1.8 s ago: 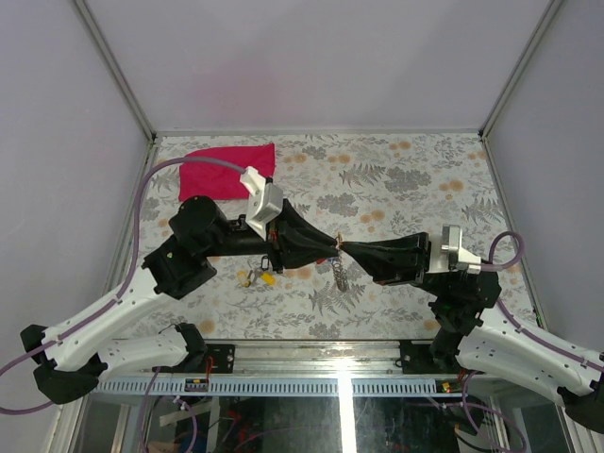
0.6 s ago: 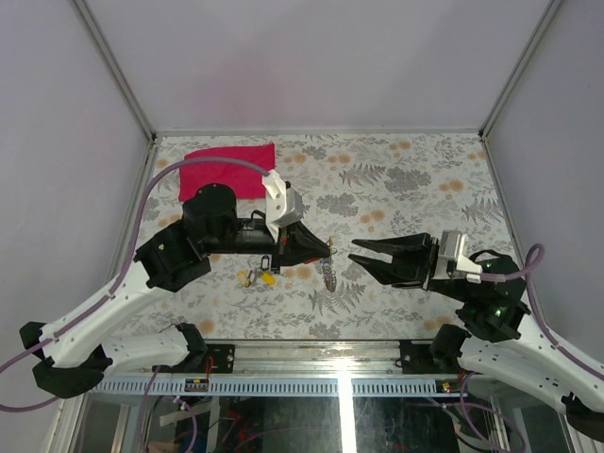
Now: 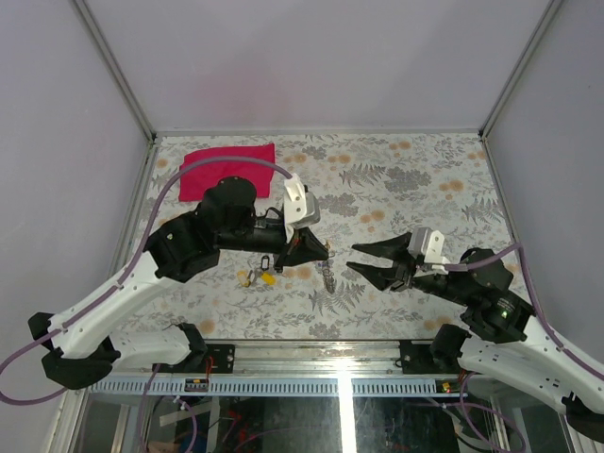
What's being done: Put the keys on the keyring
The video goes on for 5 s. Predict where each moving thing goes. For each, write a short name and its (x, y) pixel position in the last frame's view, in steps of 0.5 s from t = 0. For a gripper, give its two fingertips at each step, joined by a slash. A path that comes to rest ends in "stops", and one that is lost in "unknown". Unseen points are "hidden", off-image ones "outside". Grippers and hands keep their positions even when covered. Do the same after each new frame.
large metal keyring with yellow grip: (327, 267) (325, 270) (325, 272) (316, 276) (316, 276) (319, 276) (319, 276) (319, 275) (324, 274) (326, 273) (327, 271)
key with red tag: (316, 260) (316, 262) (315, 264) (308, 267) (307, 268) (309, 267) (309, 267) (306, 270) (311, 266) stops
key with blue tag: (326, 265) (325, 267) (325, 269) (315, 272) (315, 273) (319, 271) (318, 272) (318, 271) (322, 269) stops
robot's left gripper: (329, 254)/(329, 255) (331, 256)/(331, 257) (327, 259)/(328, 259) (318, 265)/(318, 266) (315, 266)/(315, 267) (317, 266)/(318, 266) (317, 265)/(318, 266) (317, 260)/(318, 265) (314, 253)/(315, 263) (318, 259)/(318, 261) (320, 259)/(320, 260)
robot's right gripper: (346, 261)/(351, 245) (355, 259)/(359, 249) (340, 270)/(343, 258) (337, 264)/(338, 252) (334, 255)/(334, 245) (322, 264)/(322, 255) (319, 265)/(319, 262) (321, 263)/(321, 263) (327, 260)/(327, 260) (329, 260)/(329, 260) (331, 257)/(331, 257)

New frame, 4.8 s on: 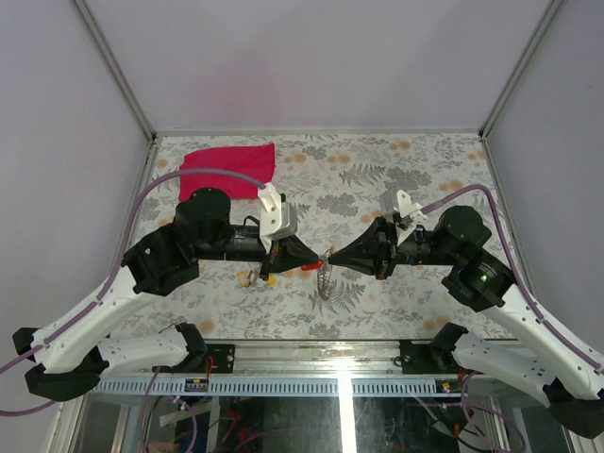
large metal keyring with yellow grip: (327, 273) (329, 267) (331, 262) (332, 261) (334, 261) (336, 263) (334, 264) (328, 265) (322, 271) stops
key with red tag: (313, 266) (317, 262) (320, 258) (322, 254) (324, 253) (326, 257) (324, 260) (318, 260) (313, 264) stops
key with blue tag: (325, 268) (327, 263) (329, 258) (331, 257) (333, 258) (335, 260) (333, 261) (327, 262) (324, 266) stops
robot's left gripper: (319, 259)/(319, 260) (322, 257)/(322, 258) (323, 249)/(324, 253) (319, 235)/(322, 247) (330, 240)/(332, 252) (336, 247)/(336, 252) (337, 250)/(337, 250) (329, 249)/(329, 250) (322, 254)/(322, 255) (320, 259)/(320, 260) (320, 259)/(320, 260)
robot's right gripper: (329, 259)/(329, 259) (332, 251)/(332, 251) (333, 243)/(333, 243) (338, 243)/(338, 243) (340, 245)/(340, 245) (340, 245)/(340, 245) (341, 247)/(341, 246) (349, 253)/(351, 241) (333, 262)/(334, 249) (326, 261)/(326, 250) (323, 258)/(323, 258)

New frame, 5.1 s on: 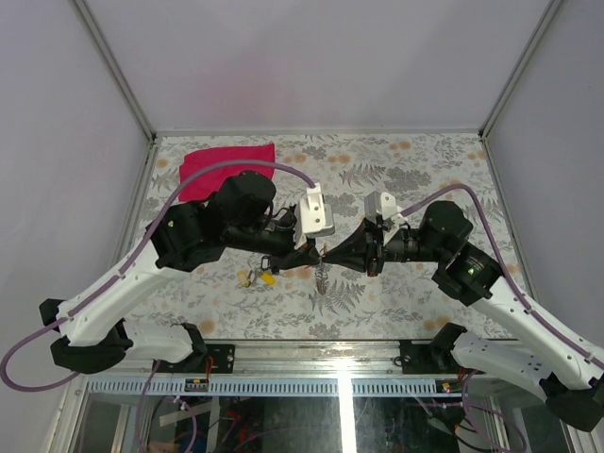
large metal keyring with yellow grip: (322, 269) (327, 271) (328, 272) (329, 272) (331, 270) (348, 262) (346, 258) (345, 259) (344, 260) (337, 260) (327, 259)
key with red tag: (312, 264) (317, 263) (318, 263) (320, 263) (323, 263) (329, 258) (332, 252) (333, 253) (332, 257) (325, 258) (315, 257)
key with blue tag: (322, 266) (326, 266) (326, 267) (327, 267) (330, 264) (338, 256) (341, 254) (341, 255) (341, 258) (334, 259) (324, 259)
robot's left gripper: (319, 257)/(320, 261) (314, 254)/(315, 265) (320, 253)/(321, 262) (323, 259)/(323, 259) (326, 256)/(326, 257) (333, 251)/(334, 252) (324, 239)/(326, 251) (336, 240)/(338, 252) (342, 248)/(342, 249) (337, 248)/(337, 249) (325, 248)/(325, 249)
robot's right gripper: (323, 257)/(323, 257) (328, 255)/(328, 255) (329, 257)/(329, 257) (330, 256)/(330, 256) (334, 251)/(334, 251) (336, 240)/(336, 240) (342, 240)/(342, 240) (341, 242)/(341, 242) (342, 243)/(342, 243) (349, 250)/(350, 240) (341, 249)/(343, 239)

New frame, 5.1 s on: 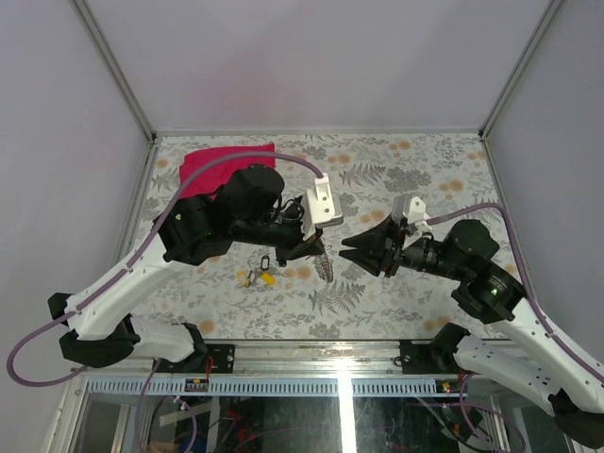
large metal keyring with yellow grip: (325, 259) (326, 273) (325, 274) (325, 273) (335, 279) (335, 281) (337, 280) (339, 279) (342, 273) (345, 266) (347, 259)
key with red tag: (313, 257) (315, 264) (315, 264) (317, 265) (327, 271) (328, 275) (328, 275) (328, 274) (333, 271) (336, 263) (340, 257)
key with blue tag: (322, 260) (324, 267) (324, 269) (325, 269) (338, 273) (334, 277) (335, 277) (336, 276) (340, 271) (344, 263) (346, 255)
robot's left gripper: (323, 248)/(323, 249) (323, 261)/(323, 262) (322, 264)/(322, 265) (323, 261)/(323, 265) (315, 259)/(317, 273) (326, 258)/(326, 271) (331, 269)/(331, 270) (333, 267)/(333, 267) (338, 263)/(338, 264) (341, 257)/(341, 258) (343, 250)/(343, 250)
robot's right gripper: (340, 251)/(342, 242) (334, 258)/(335, 248) (326, 264)/(327, 256) (326, 262)/(326, 262) (336, 261)/(336, 261) (338, 266)/(338, 266) (338, 265)/(338, 265) (342, 263)/(342, 263) (345, 257)/(345, 257) (347, 248)/(347, 248) (349, 238)/(349, 238)

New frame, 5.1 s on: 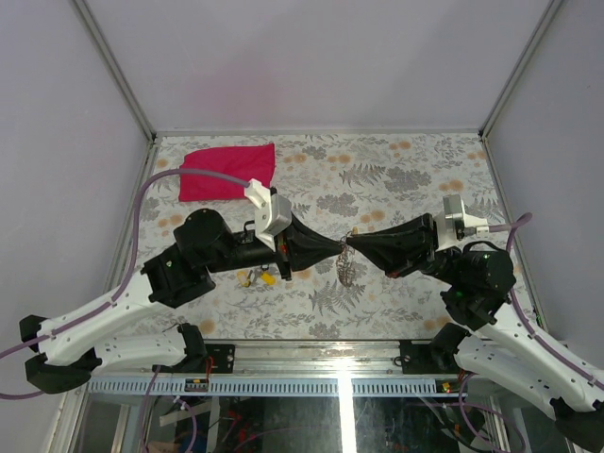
large metal keyring with yellow grip: (347, 258) (347, 254) (345, 251) (341, 249) (338, 251) (333, 251) (357, 253) (364, 263) (363, 268) stops
key with red tag: (341, 256) (341, 252) (337, 246) (333, 244) (332, 245) (332, 247) (353, 250) (358, 258) (357, 263) (356, 271) (355, 275)
key with blue tag: (346, 254) (346, 251) (344, 246) (341, 244) (340, 245) (336, 246) (358, 249) (363, 258) (361, 263) (360, 269) hidden
robot's left gripper: (344, 249)/(344, 249) (344, 244)/(345, 245) (339, 235)/(339, 236) (335, 236)/(335, 236) (335, 240)/(336, 240) (332, 235)/(334, 239) (326, 233)/(332, 248) (321, 243)/(330, 263) (301, 224)/(317, 239) (269, 214)/(291, 222) (258, 225)/(283, 232)
robot's right gripper: (349, 236)/(349, 236) (351, 231)/(351, 231) (350, 227)/(350, 227) (345, 227)/(345, 227) (340, 229)/(340, 229) (337, 231)/(337, 231) (361, 232)/(361, 232) (362, 248)/(362, 248) (361, 241)/(361, 241) (363, 259)/(363, 259) (357, 267)/(357, 267)

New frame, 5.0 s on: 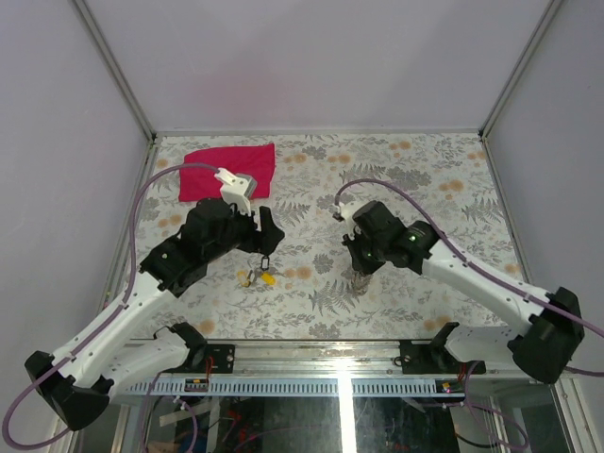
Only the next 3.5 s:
large metal keyring with yellow grip: (361, 272) (359, 267) (357, 262) stops
key with red tag: (355, 275) (342, 268) (328, 262) (323, 260) stops
robot's left gripper: (258, 225)/(282, 232) (248, 231)/(274, 236) (233, 227)/(265, 228) (211, 222)/(246, 220) (201, 232)/(235, 229) (201, 236)/(235, 233) stops
robot's right gripper: (356, 267)/(356, 267) (334, 248)/(336, 246) (332, 231)/(359, 219) (380, 225)/(414, 213) (394, 238)/(429, 228) stops

